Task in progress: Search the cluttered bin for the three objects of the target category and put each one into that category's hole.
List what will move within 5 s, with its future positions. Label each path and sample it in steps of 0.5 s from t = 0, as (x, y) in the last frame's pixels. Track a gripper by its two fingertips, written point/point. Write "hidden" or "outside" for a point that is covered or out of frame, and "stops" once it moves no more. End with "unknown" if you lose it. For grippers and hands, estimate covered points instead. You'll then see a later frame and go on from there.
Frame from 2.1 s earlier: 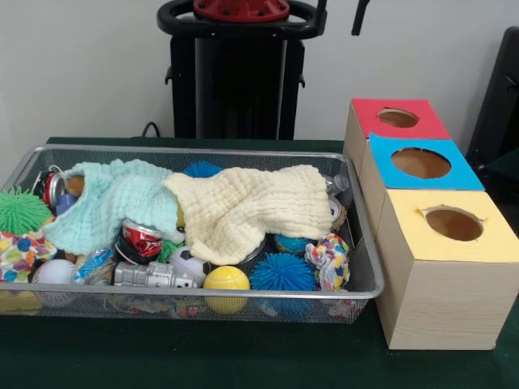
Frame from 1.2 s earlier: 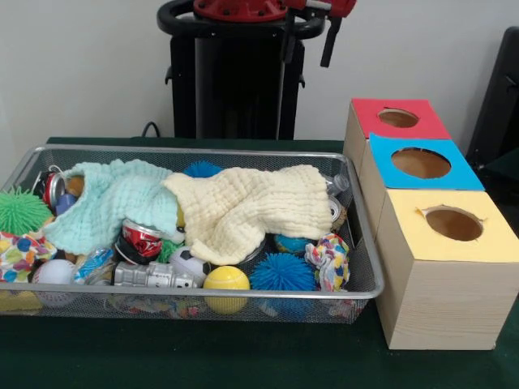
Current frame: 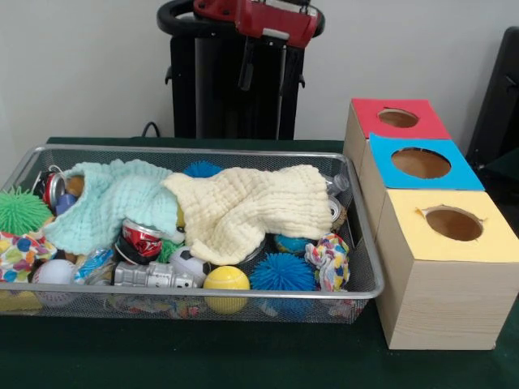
gripper: (273, 93)/(245, 87) (272, 110)/(242, 103) (267, 125)/(237, 118) (272, 144)/(244, 138) (284, 155)/(256, 150) (289, 158)/(261, 153) (286, 170)/(260, 165) (283, 178)/(258, 174) (279, 182)/(254, 178) (277, 187)/(252, 183) (275, 188)/(254, 185)

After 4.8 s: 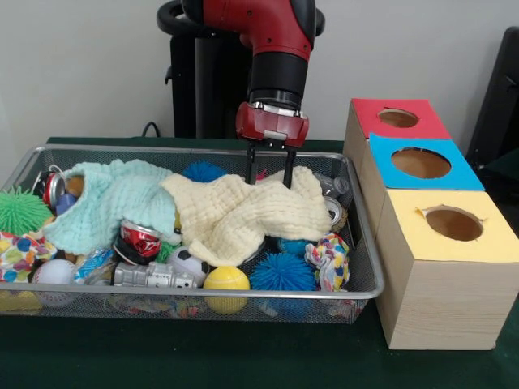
cream cloth: (246, 213) (244, 214) (244, 215) (242, 208) (258, 182) (305, 139) (341, 110) (329, 117) (319, 128) (305, 143) (293, 156)
blue globe ball: (297, 241) (302, 244) (303, 245) (304, 245) stops
gripper: (277, 188)/(252, 184) (263, 187)/(263, 187) (262, 187)/(262, 187) (263, 163)/(263, 163) (283, 108)/(283, 108) (316, 54)/(316, 54) (345, 27)/(345, 27) (333, 35)/(333, 35) (322, 47)/(322, 47) (297, 70)/(297, 70) (284, 91)/(284, 91)

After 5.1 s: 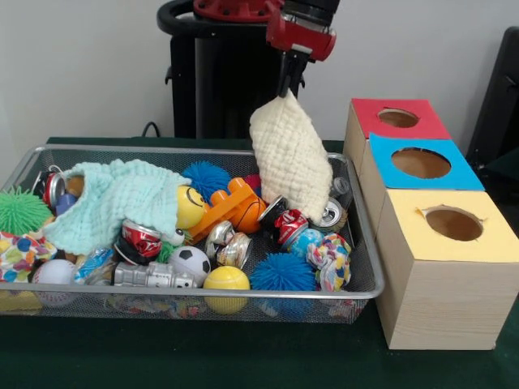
cream cloth: (292, 158) (292, 163) (294, 174) stops
gripper: (281, 95)/(281, 95) (281, 101)/(281, 101) (293, 104)/(272, 99) (292, 103)/(271, 98) (285, 93)/(263, 87) (255, 86)/(232, 77) (221, 76)/(196, 66) (203, 75)/(178, 66) (196, 82)/(170, 73) (191, 88)/(165, 79) (176, 90)/(149, 80)

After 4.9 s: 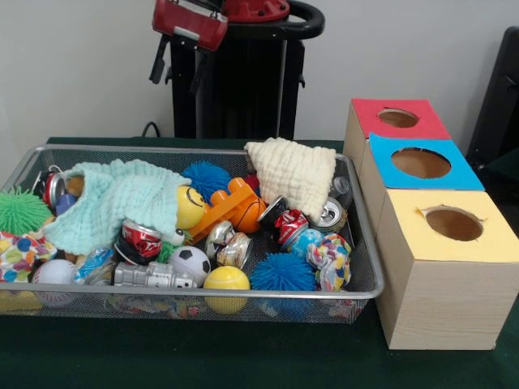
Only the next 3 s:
gripper: (185, 89)/(158, 80) (159, 97)/(130, 86) (143, 115)/(113, 104) (152, 144)/(124, 134) (162, 158)/(134, 150) (160, 164)/(132, 156) (158, 165)/(129, 156)

